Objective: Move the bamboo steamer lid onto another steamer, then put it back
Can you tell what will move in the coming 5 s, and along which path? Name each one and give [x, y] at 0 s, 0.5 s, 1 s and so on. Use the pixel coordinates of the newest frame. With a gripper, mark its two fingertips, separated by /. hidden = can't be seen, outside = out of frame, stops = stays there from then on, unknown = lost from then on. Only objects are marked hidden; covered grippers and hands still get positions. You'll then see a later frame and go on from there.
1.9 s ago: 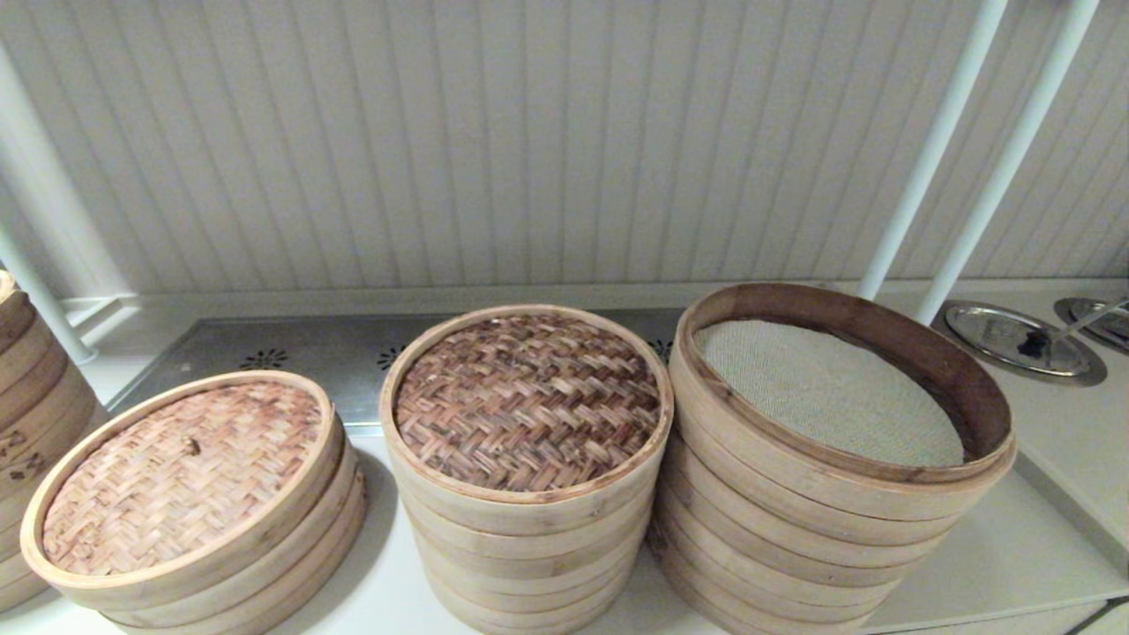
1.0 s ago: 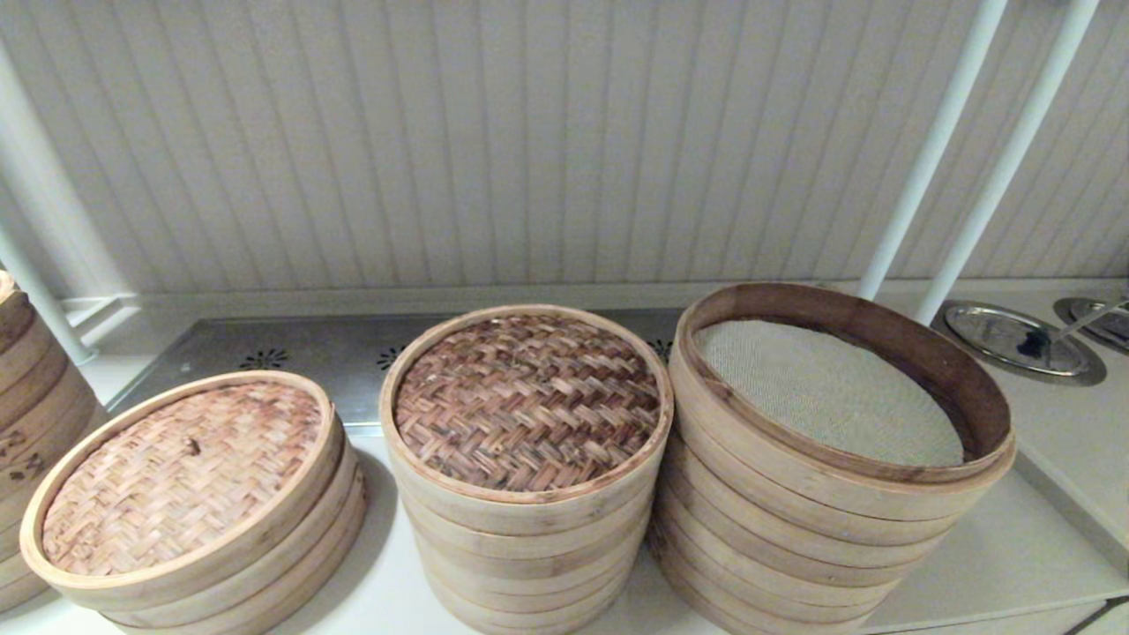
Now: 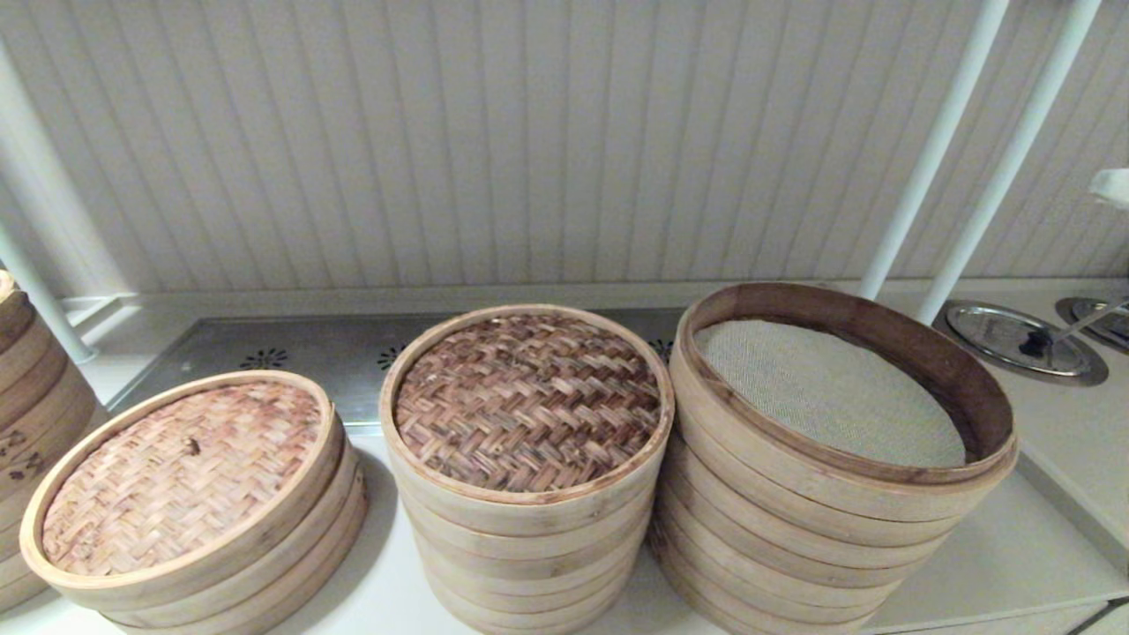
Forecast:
robot's right gripper: [1073, 186]/[1076, 186] [927, 194]/[930, 194] [749, 205]/[752, 205] [565, 304]/[589, 295] [506, 349]/[564, 324] [498, 349]/[568, 320] [518, 346]/[531, 340] [525, 348]/[528, 347] [530, 329]/[532, 328] [522, 303]/[525, 302] [522, 303]/[525, 302]

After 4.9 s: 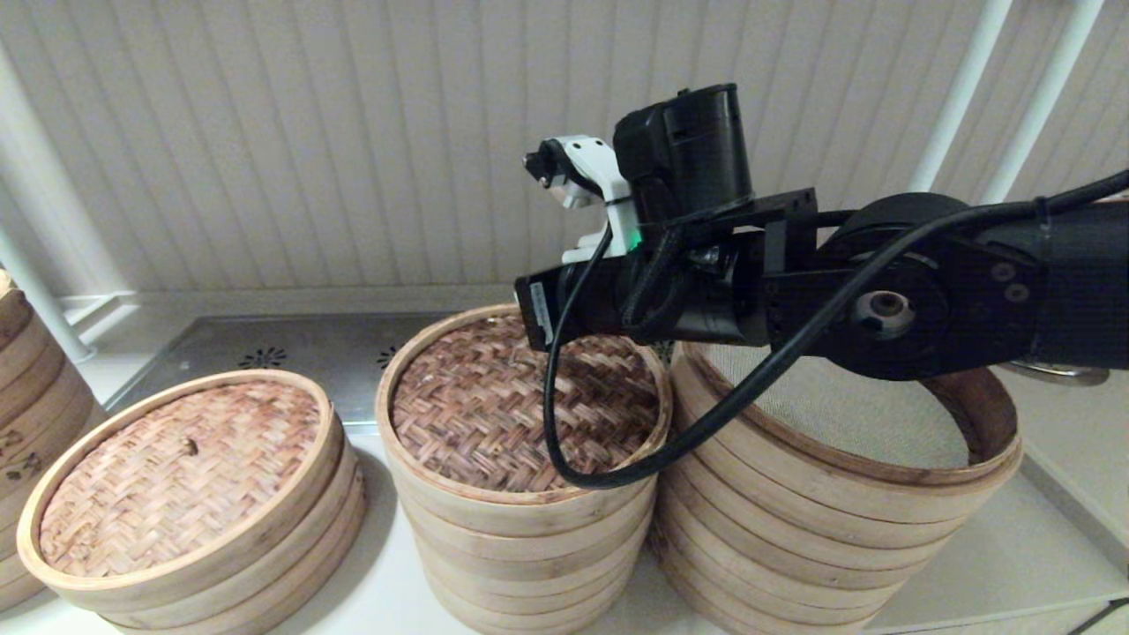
dark woven bamboo steamer lid: [524, 416] [524, 416] [524, 416] [524, 416] [524, 416] [524, 416] [524, 412] [525, 397] [521, 379] [519, 356] [520, 328]
robot's right gripper: [520, 295]/[524, 294] [519, 340]/[550, 327] [503, 369]/[567, 338] [491, 366]/[568, 331] [505, 361]/[556, 338] [521, 353]/[524, 351] [521, 352]/[524, 351] [525, 328]/[528, 327] [521, 310]/[524, 309] [512, 289]/[515, 288] [525, 246]/[528, 245]

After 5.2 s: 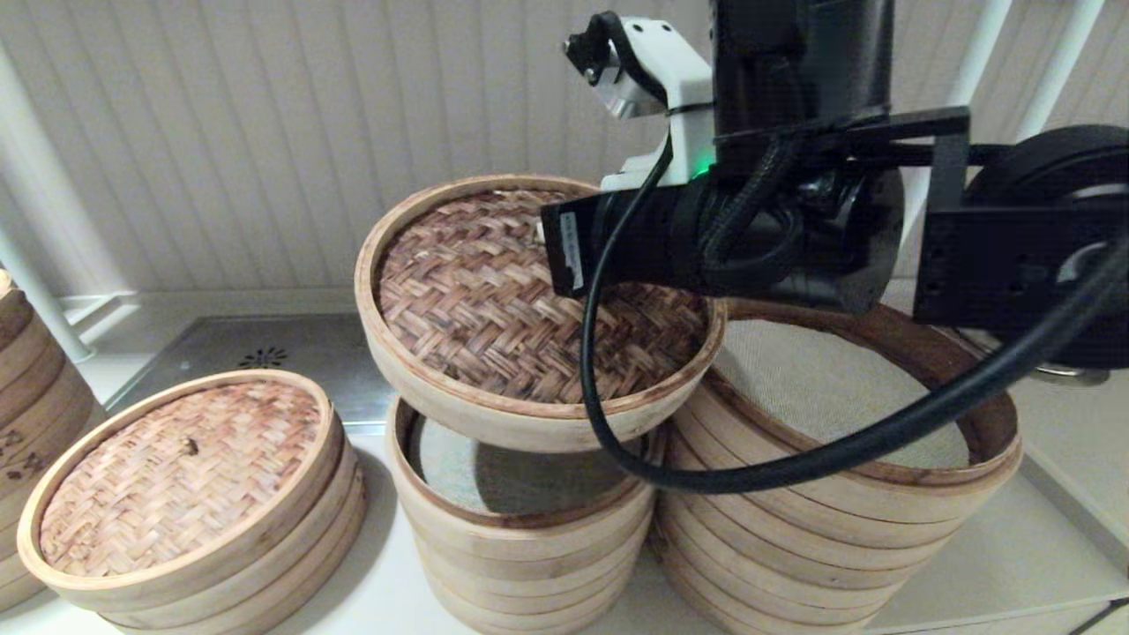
dark woven bamboo steamer lid: [540, 312] [637, 254] [757, 252] [843, 302] [859, 341] [865, 368] [861, 372] stops
robot's right gripper: [542, 227]/[546, 226] [638, 175]/[642, 175] [744, 175]/[747, 174] [835, 218]/[838, 217] [851, 264]/[854, 264] [852, 287]/[855, 287] [840, 306]/[843, 306] [813, 320]/[816, 319] [800, 326]/[803, 325] [797, 322]/[829, 316] [834, 274]/[910, 262]

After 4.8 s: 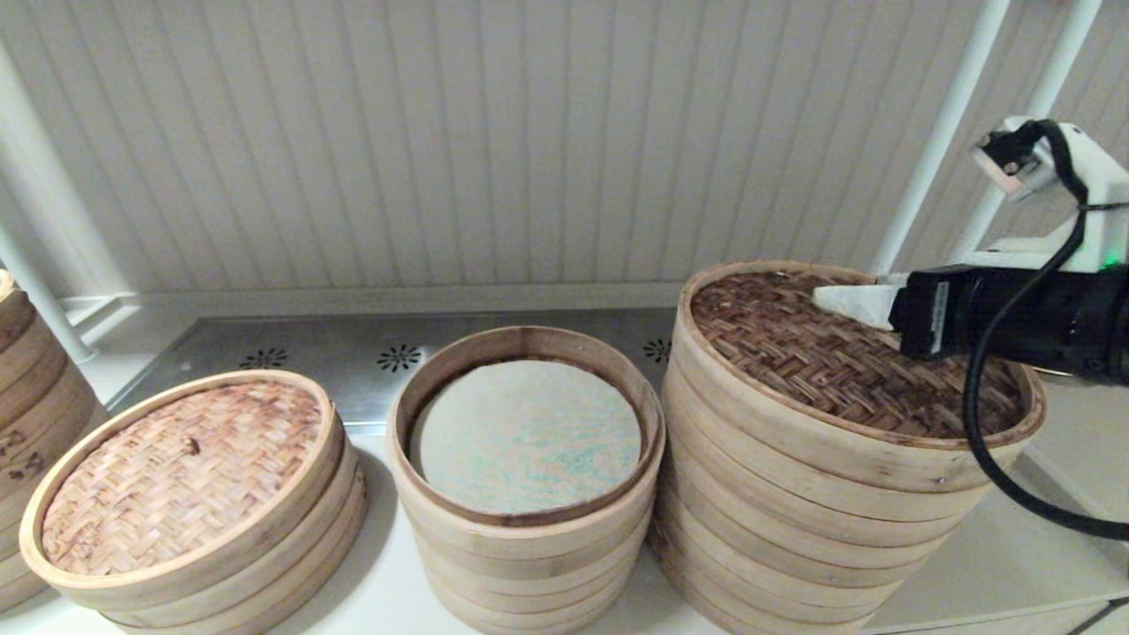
robot's right gripper: [811, 293]/[873, 282] [916, 270]/[985, 259] outside outside outside outside outside outside stops

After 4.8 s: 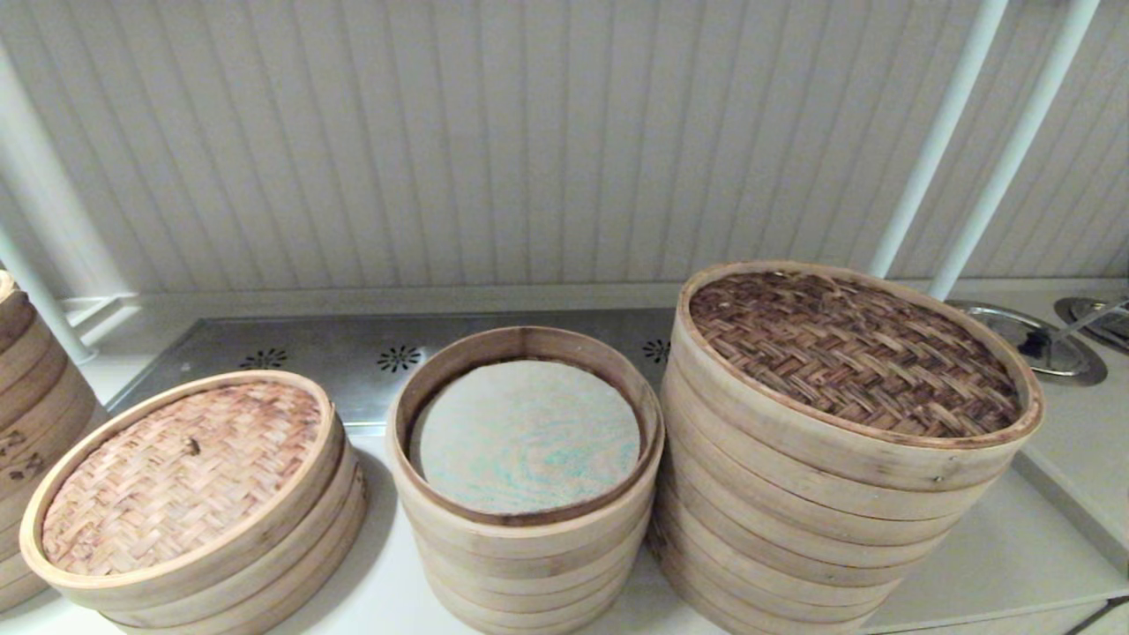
robot's right gripper: outside outside outside outside [970, 188]/[973, 188] [916, 220]/[919, 220] [862, 253]/[899, 246] [828, 281]/[903, 265] [793, 308]/[877, 288] [778, 320]/[866, 299] [797, 314]/[843, 303]

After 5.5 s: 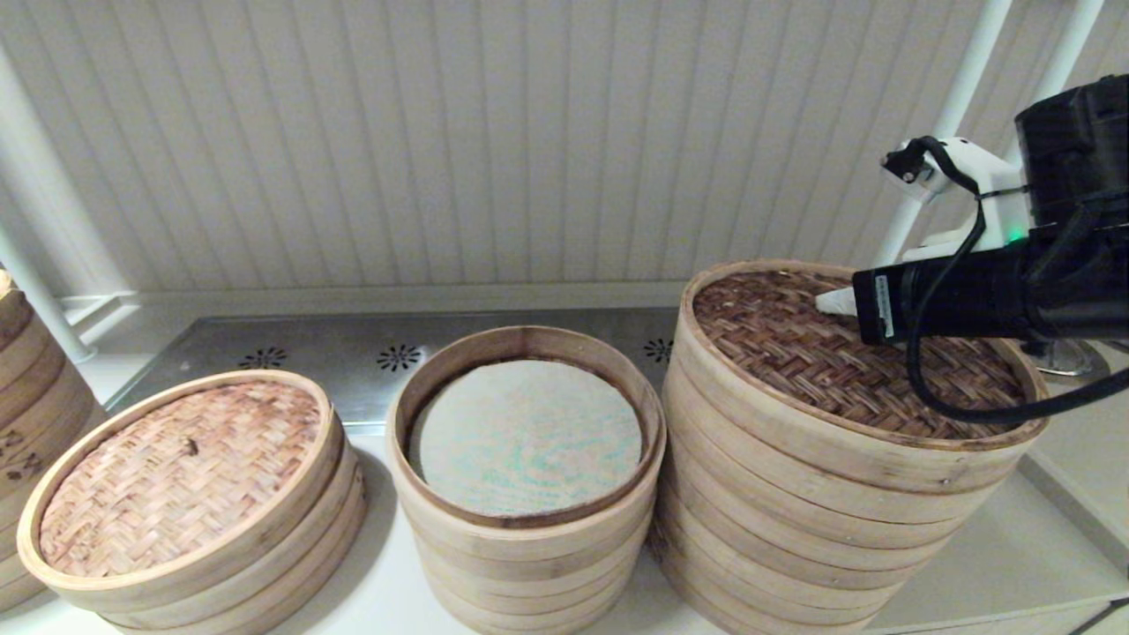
dark woven bamboo steamer lid: [859, 376] [862, 372] [872, 355] [875, 343] [817, 327] [706, 302] [613, 330] [526, 362] [511, 388] [500, 413] [515, 411]
robot's right gripper: [819, 307]/[823, 306] [824, 294]/[829, 293] [840, 268]/[844, 267] [846, 246]/[850, 245] [791, 228]/[795, 227] [676, 206]/[680, 205] [563, 230]/[567, 229] [505, 273]/[509, 271] [484, 306]/[489, 304] [485, 335]/[489, 333] [496, 339]/[499, 337]

